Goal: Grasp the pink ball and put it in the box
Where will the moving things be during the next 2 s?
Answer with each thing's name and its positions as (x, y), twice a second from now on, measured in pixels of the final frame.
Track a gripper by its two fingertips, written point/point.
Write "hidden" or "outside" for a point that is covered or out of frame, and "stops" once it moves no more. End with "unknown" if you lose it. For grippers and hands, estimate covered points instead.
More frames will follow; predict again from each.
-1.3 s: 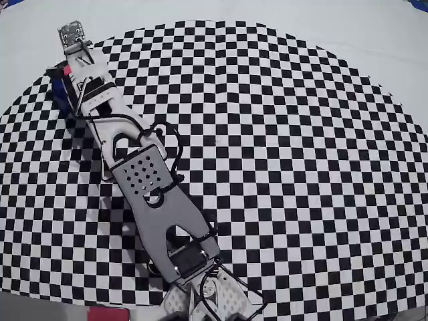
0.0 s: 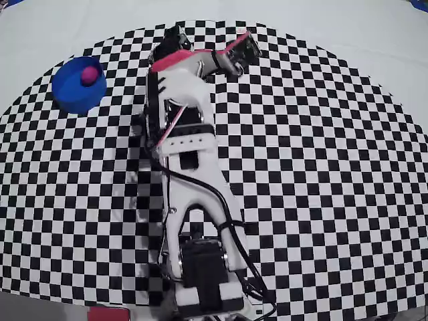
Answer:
gripper: (179, 10)/(178, 10) (201, 67)/(201, 66) (203, 95)/(203, 94) (207, 123)/(207, 122) (211, 142)/(211, 141)

